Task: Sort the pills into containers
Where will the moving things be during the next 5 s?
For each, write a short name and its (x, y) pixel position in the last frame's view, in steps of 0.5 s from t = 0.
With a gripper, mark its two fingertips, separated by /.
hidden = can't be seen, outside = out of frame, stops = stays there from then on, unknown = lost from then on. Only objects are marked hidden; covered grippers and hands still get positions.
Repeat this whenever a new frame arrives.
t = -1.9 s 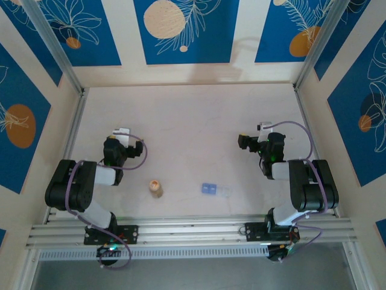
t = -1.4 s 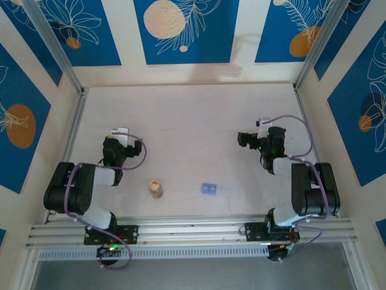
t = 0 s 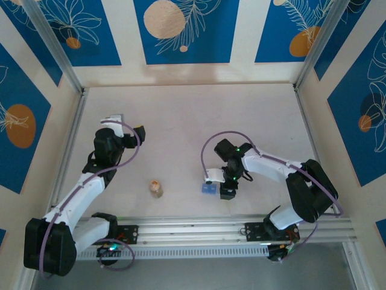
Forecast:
blue and clear pill organizer: (216, 190) (215, 187) (213, 183) (208, 153) (203, 145) stops
robot's left gripper: (119, 127)/(140, 126) (118, 127)/(140, 126) (119, 127)/(140, 127) (119, 128)/(141, 128) (121, 129)/(142, 128) (134, 123)/(154, 125) (178, 133)/(190, 147) (186, 141)/(195, 156) (190, 142)/(197, 155) (192, 145)/(196, 152) (197, 145)/(200, 151)
robot's right gripper: (222, 196)/(221, 183) (222, 194)/(220, 181) (218, 188)/(216, 180) (210, 154)/(208, 147) (206, 147)/(204, 138) (207, 141)/(208, 124) (216, 128)/(232, 119) (235, 119)/(252, 119) (233, 120)/(248, 120) (233, 120)/(248, 120) (237, 113)/(250, 116)

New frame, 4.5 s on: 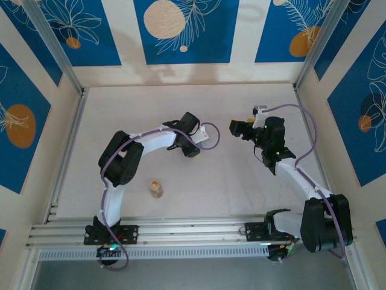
blue and clear pill organizer: (202, 144) (204, 143) (208, 138) (209, 139) (209, 139) (209, 137) (208, 136) (208, 135) (207, 137) stops
robot's left gripper: (192, 145)/(196, 152) (197, 145)/(200, 151) (200, 138)/(202, 146) (199, 141)/(201, 149) (199, 139)/(202, 146) (199, 138)/(202, 146) (197, 130)/(203, 150) (191, 133)/(198, 151) (191, 131)/(197, 147) (188, 126)/(195, 143) (181, 118)/(191, 134)
robot's right gripper: (233, 120)/(248, 120) (237, 113)/(250, 116) (220, 123)/(229, 126) (208, 131)/(218, 132) (205, 137)/(213, 137) (207, 137)/(211, 137) (208, 137)/(212, 137) (208, 134)/(211, 134) (205, 137)/(208, 137) stops

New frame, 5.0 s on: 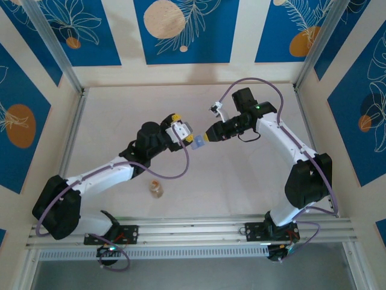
blue and clear pill organizer: (205, 139) (202, 138) (198, 137) (193, 136) stops
robot's left gripper: (181, 118)/(191, 134) (171, 116)/(185, 132) (120, 117)/(146, 123) (118, 127)/(145, 136) (117, 129)/(144, 139) (117, 134)/(143, 142) (115, 154)/(138, 155) (137, 177)/(157, 177) (145, 183)/(162, 184) (147, 187)/(161, 188) (150, 188)/(160, 189)
robot's right gripper: (204, 139)/(207, 138) (204, 134)/(207, 135) (196, 133)/(200, 135) (193, 133)/(197, 135) (200, 129)/(208, 131) (200, 134)/(210, 131) (188, 148)/(195, 140) (194, 143)/(202, 135) (197, 140)/(205, 133) stops

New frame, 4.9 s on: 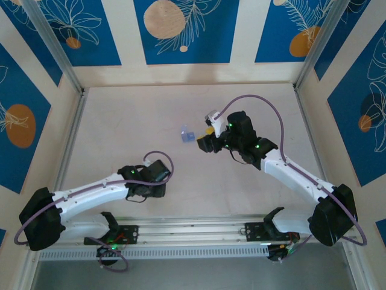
small clear pill bottle: hidden hidden hidden (197, 160) (197, 160) (197, 160) (196, 159) (196, 157) (197, 148) (193, 149) (190, 149)
robot's left gripper: (150, 188)/(160, 189) (173, 162)/(183, 165) (192, 156)/(202, 161) (178, 151)/(194, 159) (148, 151)/(169, 162) (144, 155)/(165, 163) (145, 155)/(166, 163) (148, 155)/(168, 164) (172, 152)/(188, 169) (187, 140)/(194, 157) (191, 142)/(196, 160)
robot's right gripper: (198, 139)/(207, 131) (222, 125)/(233, 123) (228, 130)/(239, 130) (221, 135)/(232, 133) (193, 153)/(203, 146) (193, 161)/(203, 155) (192, 161)/(201, 155) (192, 160)/(200, 155) (198, 145)/(205, 140) (193, 145)/(199, 138) (190, 148)/(195, 142)

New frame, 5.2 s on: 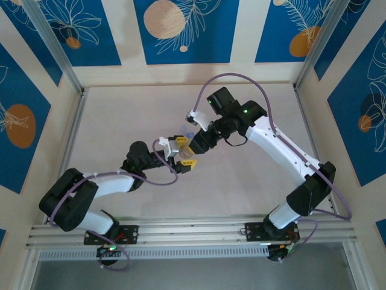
small clear pill bottle: (188, 149) (188, 150) (189, 150) (190, 148) (188, 141) (185, 133) (184, 133) (184, 133) (187, 138) (190, 145) (189, 143)
robot's left gripper: (192, 143)/(197, 160) (193, 146)/(196, 160) (193, 148)/(196, 159) (194, 146)/(197, 157) (189, 139)/(194, 148) (186, 131)/(194, 139) (187, 131)/(194, 139) (187, 130)/(195, 139) (191, 133)/(197, 143) (196, 144)/(199, 157) (196, 143)/(199, 154)
robot's right gripper: (190, 149)/(195, 143) (190, 151)/(194, 144) (190, 151)/(195, 144) (191, 149)/(197, 141) (199, 127)/(211, 121) (185, 119)/(198, 116) (184, 118)/(197, 116) (184, 120)/(193, 118) (185, 127)/(192, 123) (188, 150)/(187, 137) (190, 147)/(192, 125)

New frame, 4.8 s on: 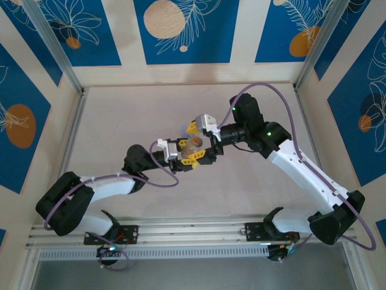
small clear pill bottle: (191, 147) (185, 137) (181, 131) (179, 131) (179, 131) (183, 141) (187, 150) (181, 139) (173, 132) stops
robot's left gripper: (196, 145)/(199, 158) (188, 133)/(195, 143) (179, 127)/(188, 135) (178, 126)/(186, 134) (178, 127)/(187, 134) (184, 136)/(190, 146) (191, 148)/(194, 161) (183, 136)/(190, 146) (170, 129)/(180, 136) stops
robot's right gripper: (189, 156)/(187, 134) (187, 119)/(199, 110) (180, 117)/(194, 113) (177, 119)/(190, 117) (178, 121)/(187, 118) (184, 136)/(187, 129) (190, 156)/(190, 138) (188, 136)/(195, 120) (171, 117)/(186, 112) (167, 119)/(181, 116) (167, 122)/(178, 119)

